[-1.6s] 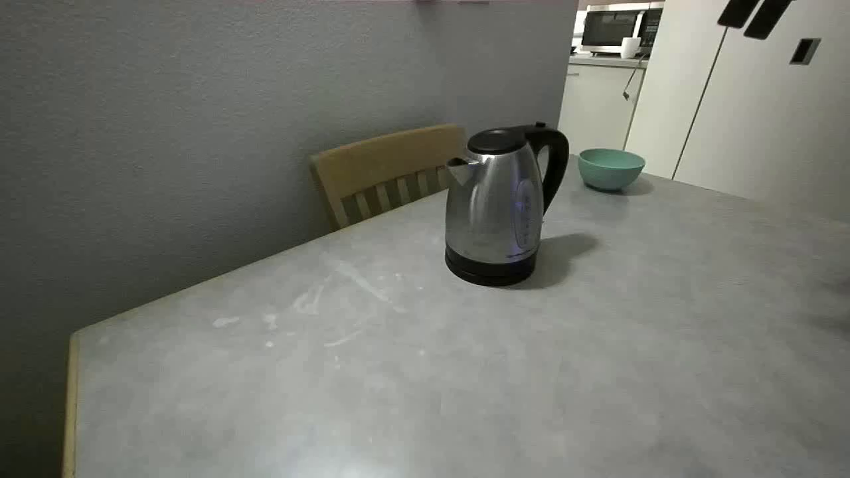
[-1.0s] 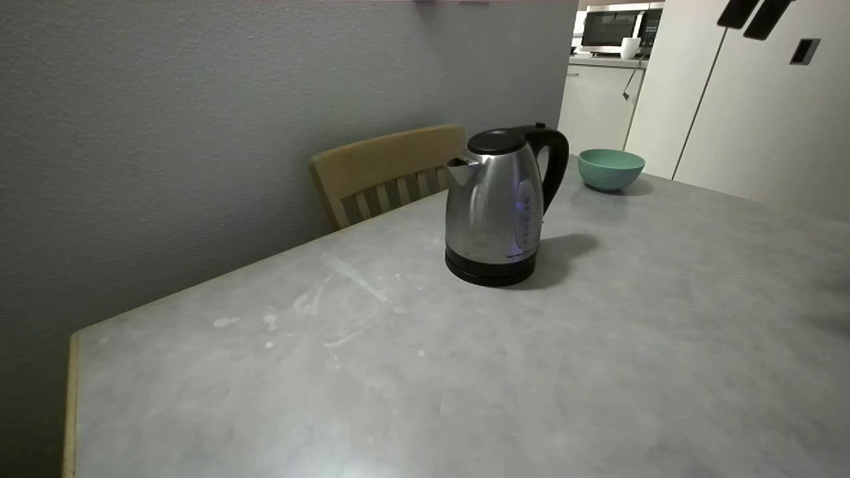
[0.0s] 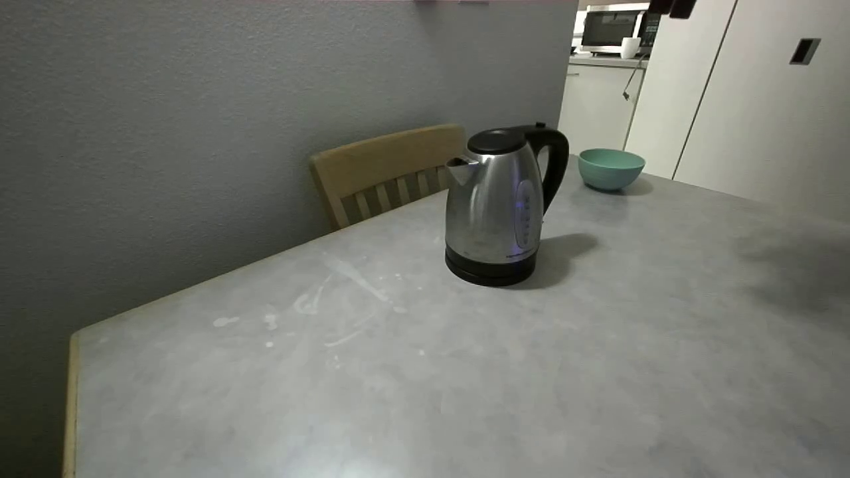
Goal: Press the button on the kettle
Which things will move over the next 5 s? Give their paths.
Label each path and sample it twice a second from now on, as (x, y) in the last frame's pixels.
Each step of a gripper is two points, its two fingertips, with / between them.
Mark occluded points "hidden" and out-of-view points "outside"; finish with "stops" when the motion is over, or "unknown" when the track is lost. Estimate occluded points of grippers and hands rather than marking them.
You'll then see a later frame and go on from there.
gripper: (678, 17)/(661, 14) (625, 44)/(608, 44) (621, 44)/(605, 44) (590, 51)/(580, 51) (556, 73)/(555, 73) (545, 94)/(545, 94) (546, 98)/(546, 98) (554, 118)/(553, 118) (557, 132)/(557, 132) (557, 117)/(557, 116) (561, 106)/(561, 106)

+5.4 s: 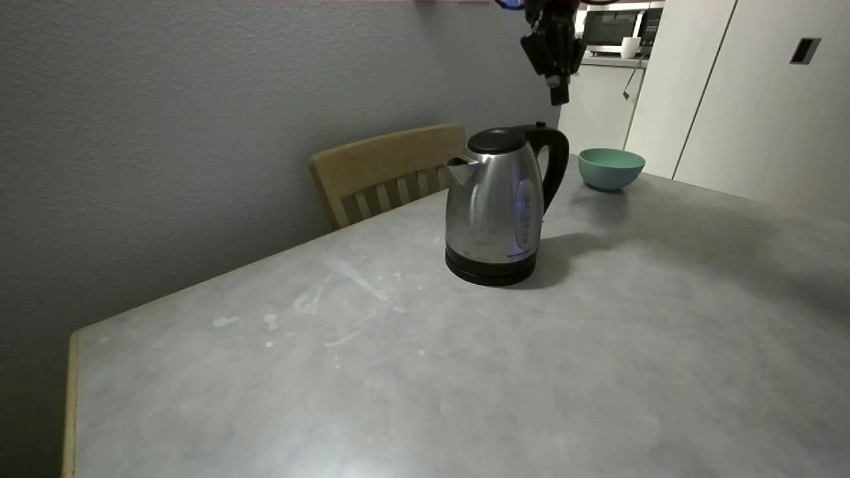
gripper: (561, 107)/(560, 107) (556, 107)/(556, 107) (549, 106)/(549, 106) (524, 111)/(524, 111) (515, 115)/(515, 115) (507, 115)/(506, 115) (501, 113)/(501, 113) (501, 111)/(500, 111) (501, 111)/(500, 111) (504, 107)/(504, 107) (511, 119)/(511, 119)

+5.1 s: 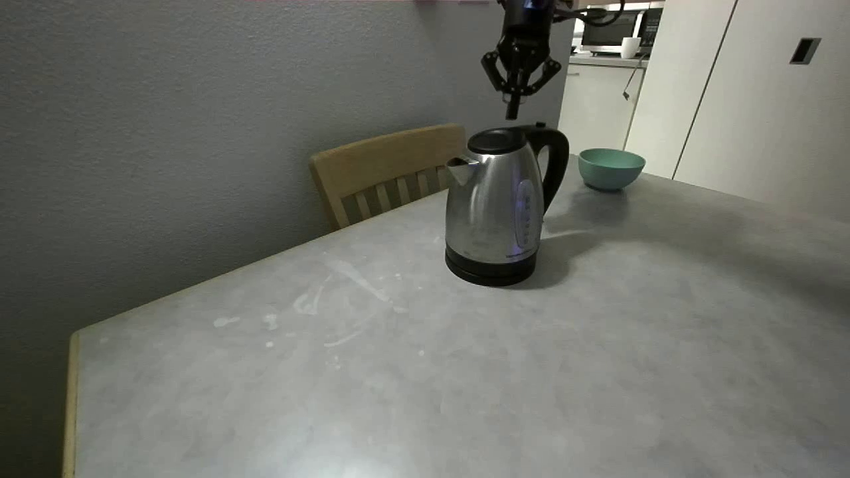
gripper: (512, 122)/(511, 122) (508, 124)/(508, 124) (507, 119)/(507, 119) (515, 120)/(515, 120) (516, 121)/(516, 121) (532, 124)/(532, 124) (539, 107)/(538, 107) (548, 107)/(548, 107) (548, 118)/(547, 118) (547, 125)/(546, 125) (552, 128)/(551, 128)

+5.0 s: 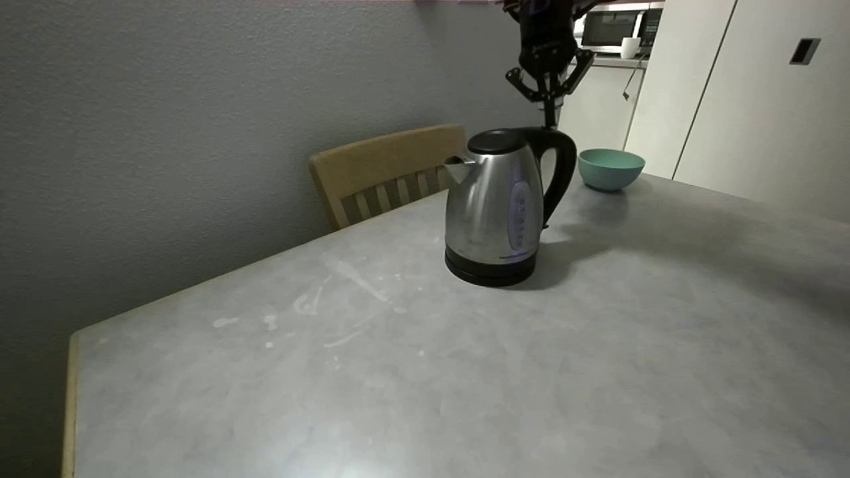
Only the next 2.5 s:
gripper: (552, 128)/(551, 128) (562, 134)/(561, 134) (551, 131)/(550, 131) (534, 124)/(534, 124) (535, 97)/(534, 97) (534, 69)/(534, 69)

